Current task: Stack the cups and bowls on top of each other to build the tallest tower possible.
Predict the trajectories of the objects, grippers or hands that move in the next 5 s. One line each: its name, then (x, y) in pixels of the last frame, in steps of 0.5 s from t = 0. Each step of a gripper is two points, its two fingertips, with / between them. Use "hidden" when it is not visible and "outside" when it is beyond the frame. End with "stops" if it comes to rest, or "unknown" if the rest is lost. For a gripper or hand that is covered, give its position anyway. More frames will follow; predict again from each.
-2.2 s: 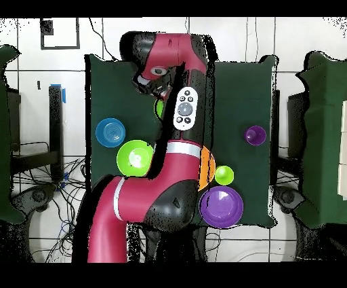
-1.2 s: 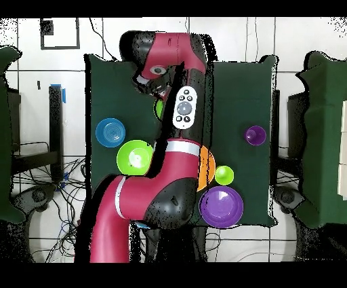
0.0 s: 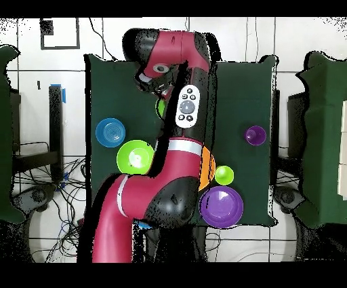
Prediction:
small green bowl: (171, 108) (175, 108) (176, 108) (175, 108) (173, 107) (176, 104) (180, 103) (179, 103) (177, 102) stops
gripper: (165, 103)/(165, 103) (169, 102)/(169, 102) (169, 103)/(169, 103) (167, 103)/(167, 103) (166, 102)/(166, 102) (169, 99)/(169, 99) (174, 98)/(174, 98) (173, 97)/(173, 97) (171, 96)/(171, 96) stops

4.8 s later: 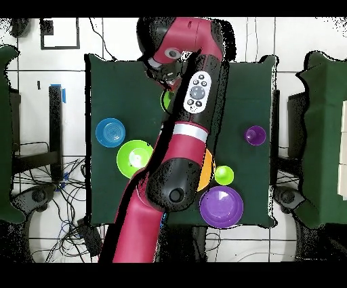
small green bowl: (176, 101) (176, 99) (179, 97) (181, 95) (181, 95) (179, 94) (175, 92) stops
gripper: (170, 96)/(170, 96) (170, 95)/(170, 95) (175, 91)/(175, 91) (176, 90)/(176, 90) (176, 90)/(176, 90) (172, 89)/(172, 89) (169, 87)/(169, 87) (168, 87)/(168, 87) (168, 87)/(168, 87) (168, 88)/(168, 88) (168, 90)/(168, 90)

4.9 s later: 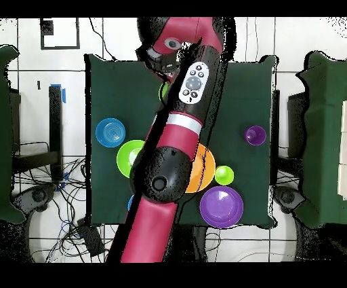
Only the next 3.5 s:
small green bowl: (173, 93) (173, 93) (173, 93) (179, 91) (183, 89) (183, 88) (181, 89) (178, 91)
gripper: (169, 89)/(169, 89) (168, 91)/(168, 91) (169, 91)/(169, 91) (175, 85)/(175, 85) (178, 83)/(178, 83) (177, 83)/(177, 83) (174, 84)/(174, 84) (170, 87)/(170, 87)

